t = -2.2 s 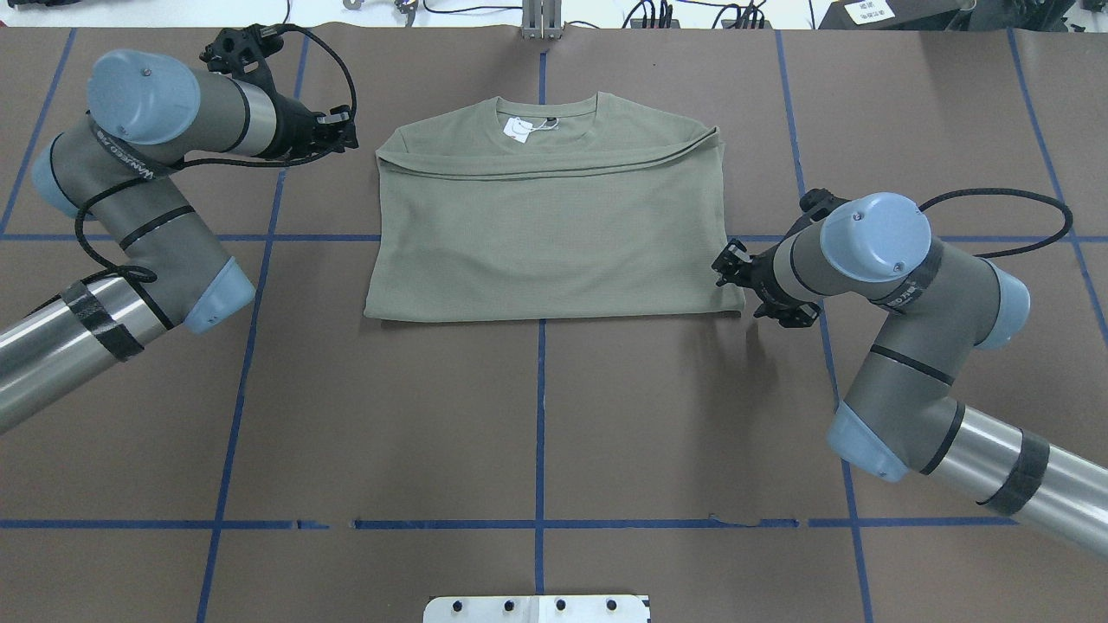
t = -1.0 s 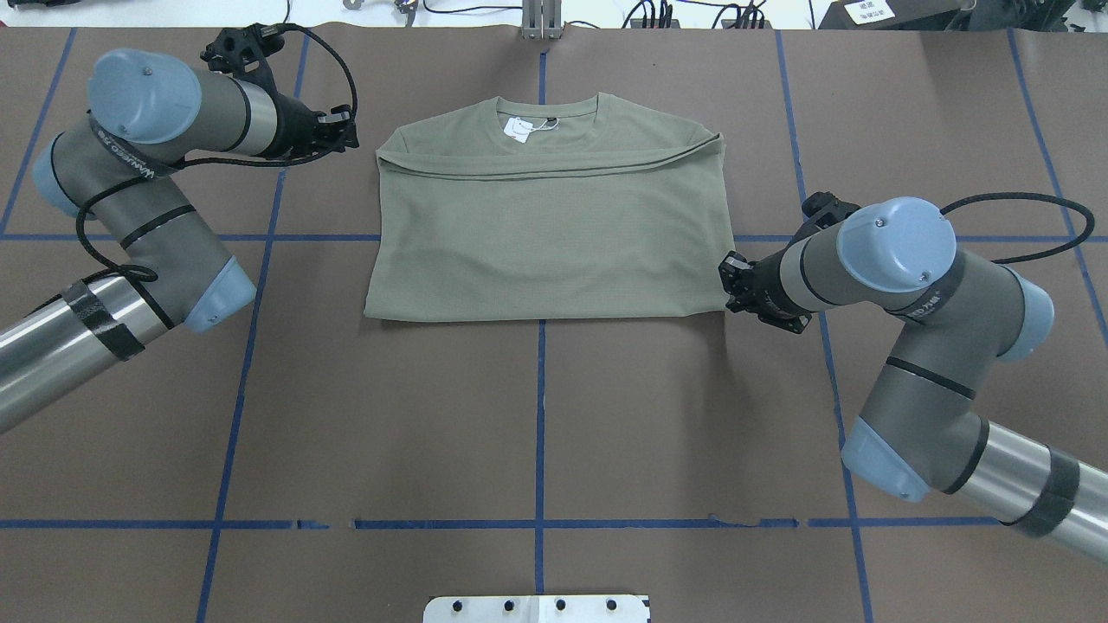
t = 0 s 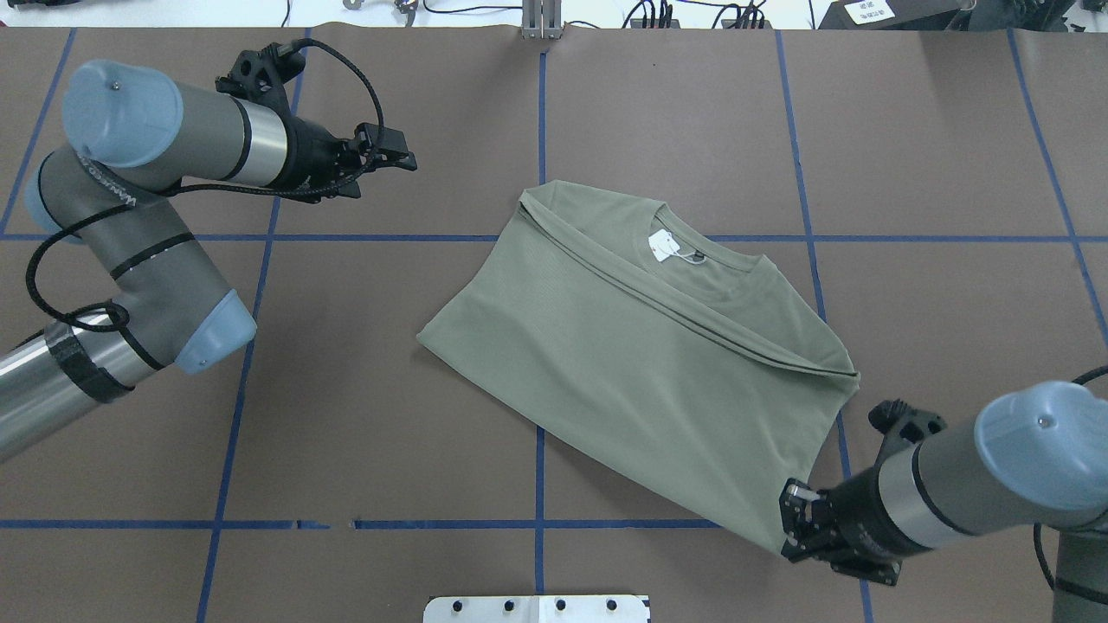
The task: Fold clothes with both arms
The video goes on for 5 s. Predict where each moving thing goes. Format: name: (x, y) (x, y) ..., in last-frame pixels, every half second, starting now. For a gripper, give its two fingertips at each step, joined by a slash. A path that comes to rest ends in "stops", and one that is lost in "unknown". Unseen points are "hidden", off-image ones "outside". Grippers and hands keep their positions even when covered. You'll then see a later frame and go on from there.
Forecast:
olive green T-shirt: (654, 353) (680, 431) (680, 431) (680, 431) (680, 431) (680, 431) (670, 427) (633, 395) (591, 347) (571, 312) (565, 299)
robot's left gripper: (364, 190)/(412, 167) (438, 295)/(490, 268) (451, 356)/(505, 328) (434, 400)/(489, 370) (432, 401)/(482, 376) (435, 399)/(474, 380) (447, 376)/(450, 375) (418, 288)/(421, 287) (444, 171)/(447, 170) (459, 132)/(461, 131) (455, 117)/(459, 116)
robot's right gripper: (788, 545)/(790, 546) outside (763, 609)/outside (751, 395)/(807, 452) (746, 365)/(800, 420) (743, 363)/(797, 419) (739, 361)/(793, 417) (741, 357)/(794, 412) (742, 346)/(793, 401) (743, 328)/(793, 384) (732, 321)/(781, 377)

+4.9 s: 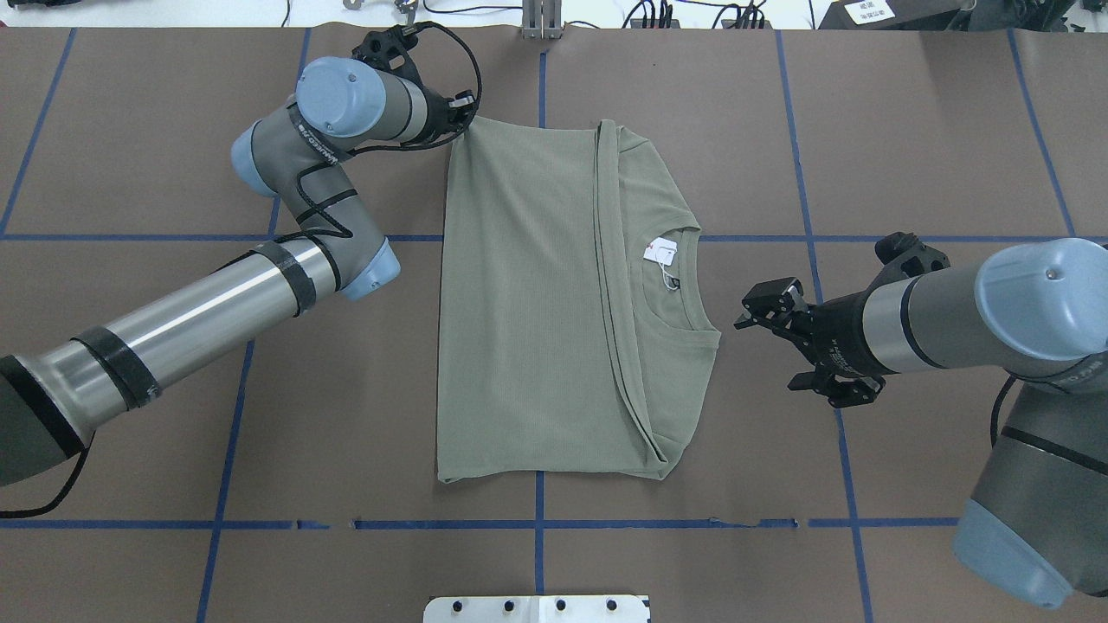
robot's left gripper: (458, 124)/(461, 123) (415, 116)/(447, 101) (374, 158)/(410, 141) (347, 174)/(384, 157) (344, 177)/(381, 160) (344, 177)/(381, 160) (343, 178)/(380, 161) (342, 177)/(379, 161) (342, 176)/(379, 160) (336, 178)/(372, 161) (328, 182)/(365, 166)
robot's right gripper: (738, 324)/(788, 379) (697, 318)/(745, 371) (626, 353)/(686, 390) (598, 391)/(668, 404) (622, 421)/(691, 414) (632, 434)/(698, 418) (634, 434)/(699, 416) (670, 419)/(734, 398) (700, 417)/(765, 394) (624, 350)/(688, 330) (599, 321)/(660, 303)

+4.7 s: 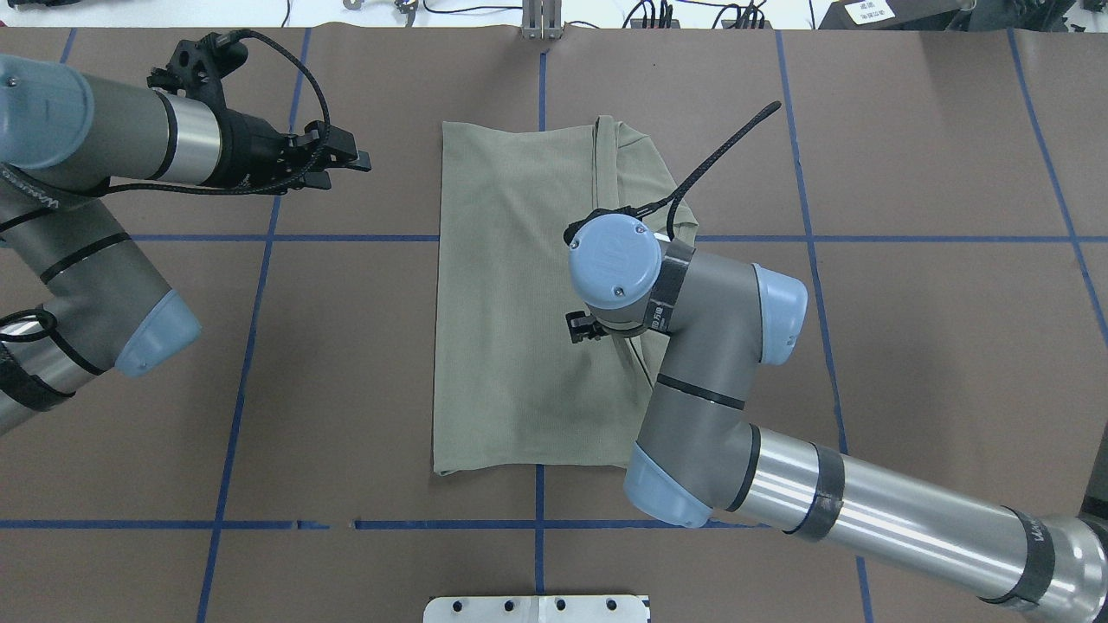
robot's right gripper: (600, 333)/(662, 314) (611, 313)/(671, 295) (608, 314)/(668, 296) (618, 326)/(677, 307) (684, 315)/(743, 294) (681, 297)/(743, 275) (618, 257)/(681, 243) (606, 235)/(668, 224) (603, 214)/(663, 203) (599, 189)/(657, 178) (612, 183)/(670, 170)

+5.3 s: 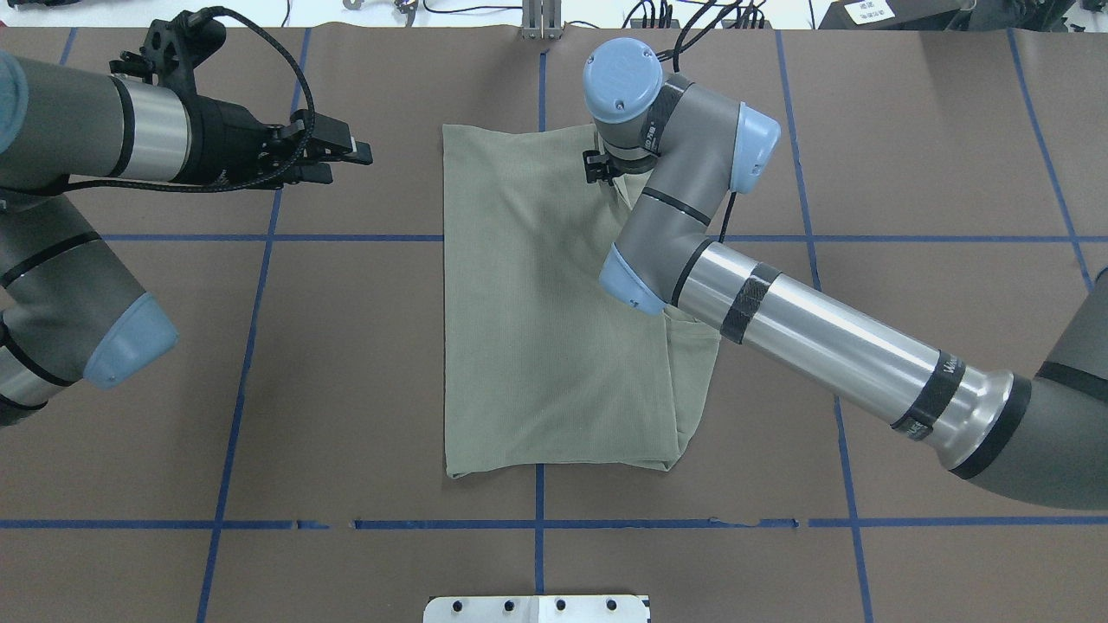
robot's left gripper: (332, 174)/(369, 156) (332, 172)/(369, 155) (332, 170)/(369, 152) (325, 174)/(362, 156) (322, 171)/(358, 153) (322, 171)/(357, 154) (318, 176)/(355, 158) (303, 193)/(341, 174) (295, 197)/(334, 179) stops
robot's right gripper: (613, 180)/(670, 168) (611, 186)/(668, 173) (617, 190)/(674, 177) (652, 180)/(707, 164) (640, 169)/(699, 158) (629, 213)/(691, 219) (629, 294)/(691, 317) (642, 380)/(700, 417) (651, 411)/(704, 448) (658, 422)/(695, 449) (667, 425)/(697, 447)

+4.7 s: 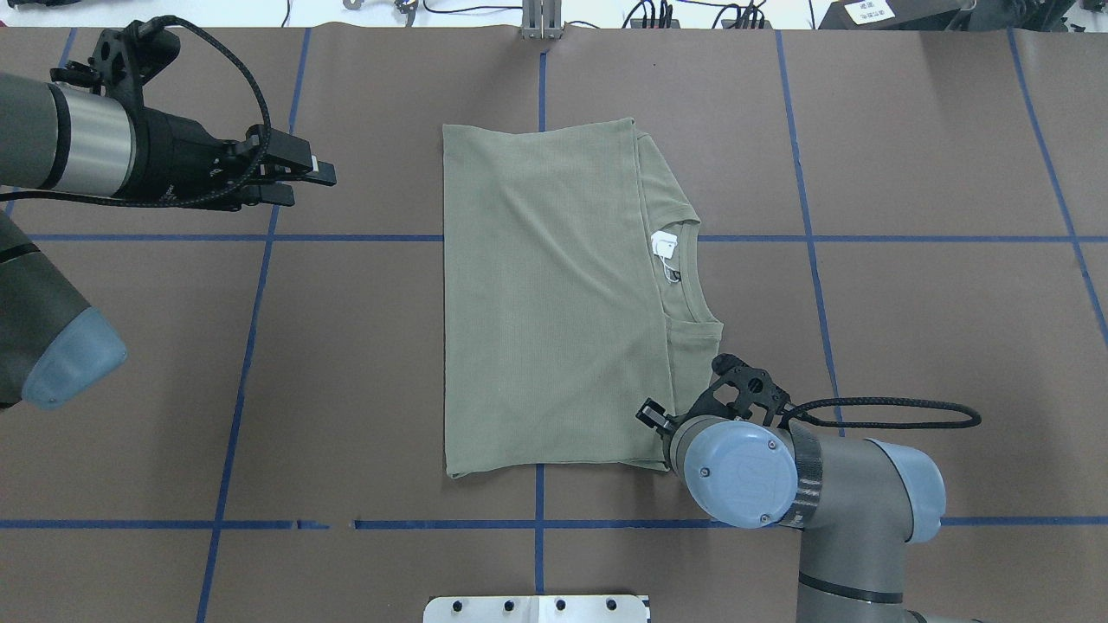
robot's left gripper: (294, 196)/(332, 177) (292, 193)/(330, 174) (289, 190)/(328, 171) (289, 189)/(327, 170) (319, 228)/(352, 192) (366, 349)/(400, 311) (404, 472)/(442, 437) (423, 494)/(459, 464) (435, 493)/(470, 465) (440, 496)/(469, 473) (454, 490)/(464, 482)
robot's right gripper: (663, 424)/(695, 448) (668, 426)/(697, 447) (676, 436)/(683, 441) (673, 437)/(674, 438) (686, 442)/(688, 443) (692, 458)/(694, 459) stops

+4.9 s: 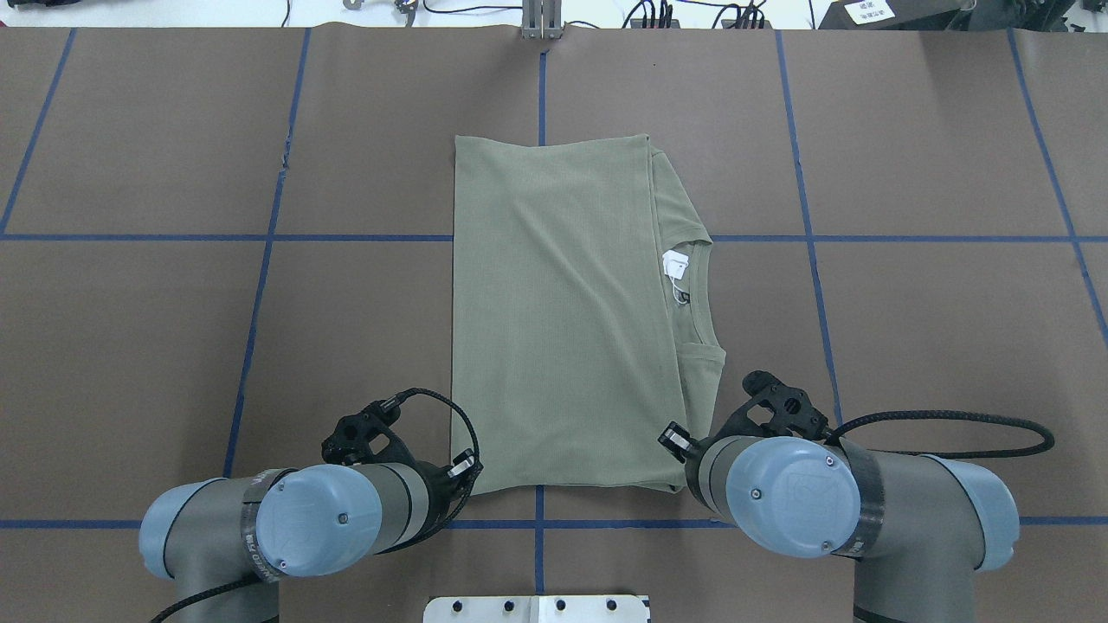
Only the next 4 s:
olive green T-shirt: (578, 315) (579, 318) (580, 336) (583, 369) (585, 383) (585, 352) (585, 321) (585, 301) (583, 294)
robot's left gripper: (452, 491)/(464, 481) (460, 486)/(462, 485) (461, 502)/(462, 500) (456, 551)/(458, 549) (459, 532)/(461, 530) (455, 406)/(457, 404) (441, 295)/(443, 293) (447, 246)/(448, 245) (447, 219)/(449, 218)
robot's right gripper: (693, 463)/(694, 464) (692, 464)/(693, 465) (678, 493)/(680, 494) (685, 531)/(686, 532) (701, 513)/(702, 514) (694, 428)/(696, 429) (694, 331)/(695, 332) (693, 260)/(694, 261) (677, 231)/(678, 232)

